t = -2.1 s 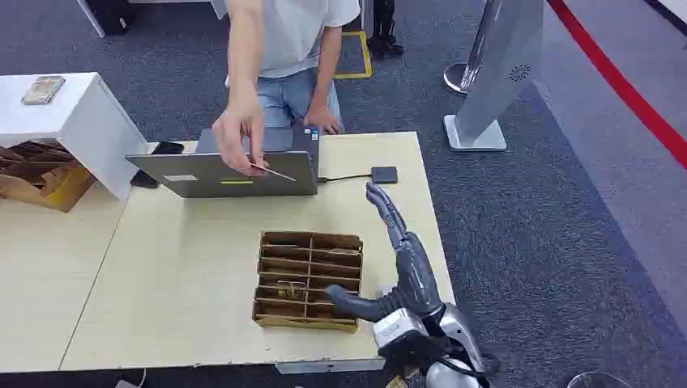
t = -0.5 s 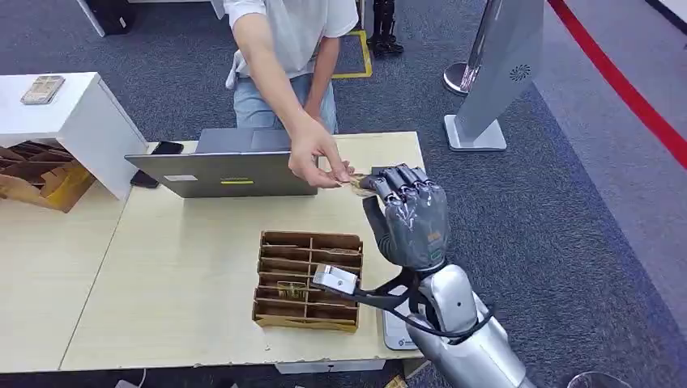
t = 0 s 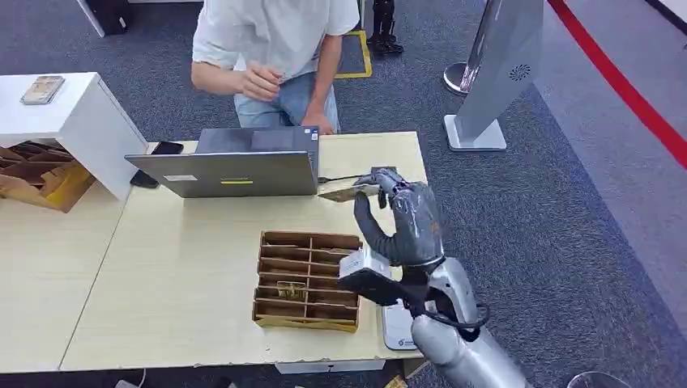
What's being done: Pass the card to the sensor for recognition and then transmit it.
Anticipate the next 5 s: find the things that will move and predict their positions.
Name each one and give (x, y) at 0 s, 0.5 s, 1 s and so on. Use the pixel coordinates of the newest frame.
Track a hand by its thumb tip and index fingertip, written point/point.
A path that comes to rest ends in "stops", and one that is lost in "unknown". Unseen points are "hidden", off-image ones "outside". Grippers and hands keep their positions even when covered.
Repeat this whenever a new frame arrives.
yellow patterned card: (348, 189) (349, 236) (385, 269) (398, 288) (407, 290) (410, 294) (411, 290) (412, 286) (415, 276) (419, 267) (423, 259)
robot hand: (361, 194)/(356, 182) (364, 234)/(361, 219) (398, 269)/(398, 254) (409, 290)/(414, 275) (416, 292)/(421, 276) (417, 294)/(421, 278) (418, 292)/(422, 275) (419, 287)/(423, 272) (427, 278)/(430, 263) (432, 269)/(435, 254) (435, 262)/(436, 248)
human hand on the left: (279, 77)/(278, 89) outside outside outside (236, 125)/(231, 130) (242, 126)/(237, 132) outside outside outside (251, 114)/(245, 118) (280, 90)/(283, 100)
human hand on the right: (304, 124)/(318, 135) (281, 123)/(292, 132) (319, 130)/(322, 137) (330, 127)/(334, 136) (330, 127)/(336, 134) (334, 130)/(338, 137) (335, 133)/(339, 139) outside outside outside (281, 124)/(286, 132)

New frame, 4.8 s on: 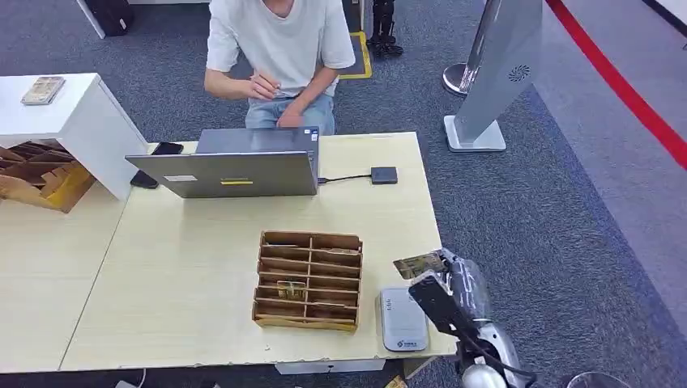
yellow patterned card: (421, 264) (426, 251) (421, 239) (410, 216) (388, 187) (362, 168) (330, 160) (286, 96) (287, 70) (309, 86) (326, 93)
robot hand: (434, 267)/(435, 252) (436, 255)/(438, 241) (433, 244)/(435, 230) (421, 221)/(420, 208) (398, 192)/(396, 178) (371, 174)/(370, 159) (339, 183)/(347, 144) (311, 211)/(341, 135) (318, 235)/(345, 150) (342, 264)/(355, 177) (369, 298)/(368, 207)
human hand on the left: (275, 85)/(279, 90) (289, 98)/(289, 115) (319, 120)/(308, 83) (333, 116)/(314, 146) (323, 126)/(341, 182) (319, 147)/(352, 180) (307, 159)/(336, 169) (274, 99)/(299, 107) (287, 74)/(295, 83) (311, 87)/(314, 98) (326, 94)/(332, 104)

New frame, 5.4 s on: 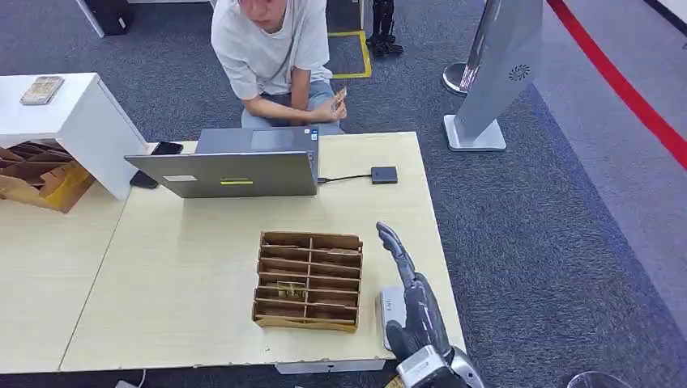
yellow patterned card: (339, 99) (326, 111) (313, 120) (311, 120) (315, 123) (311, 121) (307, 119) (291, 118) (275, 117) (271, 117) (266, 121)
robot hand: (391, 325)/(379, 230) (393, 326)/(377, 236) (394, 327)/(374, 242) (391, 328)/(371, 244) (384, 326)/(368, 245) (362, 333)/(365, 247) (339, 340)/(363, 249) (335, 343)/(361, 252) (336, 343)/(359, 257) (343, 341)/(354, 266) (348, 341)/(352, 271)
human hand on the left: (338, 100)/(346, 109) (325, 111)/(330, 120) (312, 121)/(315, 129) (311, 123)/(313, 130) (324, 122)/(326, 129) (318, 118)/(321, 126) (311, 115)/(316, 124) (293, 115)/(293, 132) (277, 114)/(272, 137) (278, 110)/(273, 128) (268, 114)/(267, 140)

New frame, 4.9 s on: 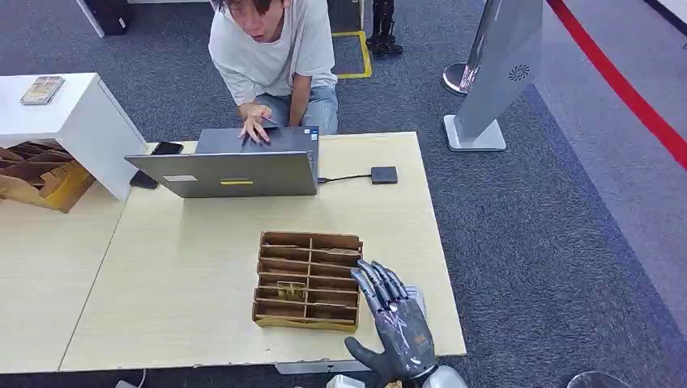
robot hand: (348, 341)/(353, 271) (347, 341)/(349, 273) (347, 341)/(346, 274) (345, 339)/(343, 274) (344, 337)/(341, 273) (342, 335)/(338, 272) (341, 330)/(337, 274) (340, 325)/(336, 277) (339, 319)/(335, 279) (338, 318)/(333, 281) (337, 316)/(332, 284)

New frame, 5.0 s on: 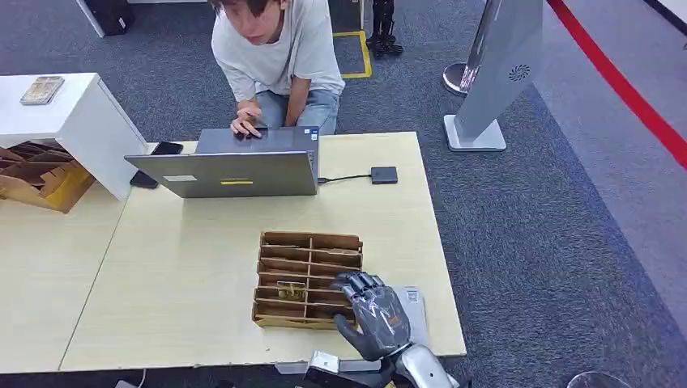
yellow patterned card: (255, 124) (255, 124) (254, 123) (255, 122) (257, 121) (254, 120) (258, 106) (273, 104) (296, 129) (301, 164) (300, 156)
yellow patterned card: (334, 308) (334, 308) (334, 308) (334, 306) (334, 304) (339, 284) (345, 259) (331, 218) (317, 185) (295, 182) (292, 165)
robot hand: (337, 316)/(332, 284) (335, 318)/(332, 287) (332, 319)/(332, 291) (331, 315)/(330, 294) (331, 310)/(328, 297) (338, 300)/(336, 288) (345, 278)/(345, 267) (332, 239)/(331, 228) (316, 203)/(314, 192) (293, 196)/(290, 184) (277, 208)/(277, 173)
human hand on the left: (258, 118)/(260, 136) (258, 117)/(258, 137) (258, 117)/(257, 137) (259, 116)/(258, 138) (260, 115)/(260, 138) (259, 116)/(255, 139) (260, 104)/(261, 119) (265, 102)/(284, 110) (272, 109)/(316, 110) (274, 156)/(330, 143) (281, 153)/(323, 144)

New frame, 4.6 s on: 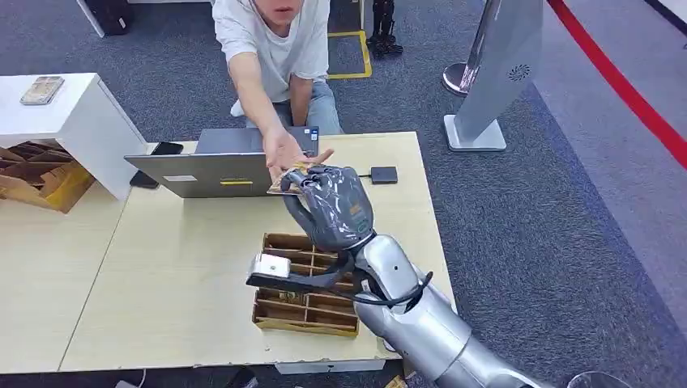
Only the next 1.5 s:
yellow patterned card: (302, 170) (300, 153) (298, 135) (296, 118)
yellow patterned card: (290, 182) (292, 161) (294, 140) (296, 119)
robot hand: (288, 195)/(284, 183) (274, 211)/(275, 170) (261, 227)/(265, 158) (247, 242)/(255, 145)
human hand on the left: (275, 167)/(332, 151) (283, 149)/(321, 142) (291, 131)/(310, 133) (299, 114)/(298, 123)

